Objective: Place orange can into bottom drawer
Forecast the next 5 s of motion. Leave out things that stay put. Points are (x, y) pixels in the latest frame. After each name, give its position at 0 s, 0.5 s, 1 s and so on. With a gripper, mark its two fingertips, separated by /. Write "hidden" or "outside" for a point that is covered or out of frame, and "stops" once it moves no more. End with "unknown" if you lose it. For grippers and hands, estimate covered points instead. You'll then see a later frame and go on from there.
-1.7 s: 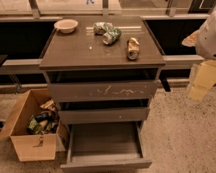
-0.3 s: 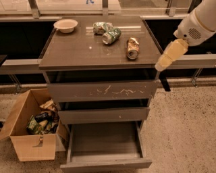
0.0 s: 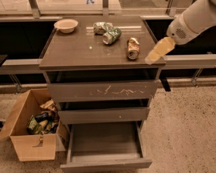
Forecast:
orange can: (133, 48) (133, 48) (133, 48) (133, 48) (133, 48) (133, 48) (133, 48) (132, 47) (135, 40) (136, 35) (134, 39)
robot gripper: (148, 62)/(147, 59) (142, 60)/(142, 57) (135, 54)/(135, 51) (128, 49)/(128, 46) (122, 46)/(123, 43) (118, 46)/(125, 40) (120, 47)/(131, 40) (124, 47)/(133, 42) (128, 41)/(135, 35) (129, 36)/(135, 30) (128, 40)/(133, 33)

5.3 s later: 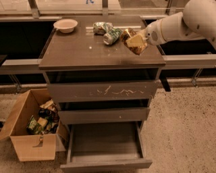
orange can: (134, 42) (131, 54) (129, 67) (126, 85) (121, 114) (119, 127) (118, 128) (119, 133) (118, 138) (118, 143) (118, 144)
robot gripper: (128, 44)/(133, 35) (126, 57)/(132, 47) (124, 70)/(130, 59) (121, 89)/(127, 77) (117, 118)/(122, 106) (115, 131)/(119, 119) (114, 132)/(118, 120) (116, 137)/(118, 125) (115, 142)/(117, 131) (115, 146)/(118, 137) (115, 147)/(118, 138)

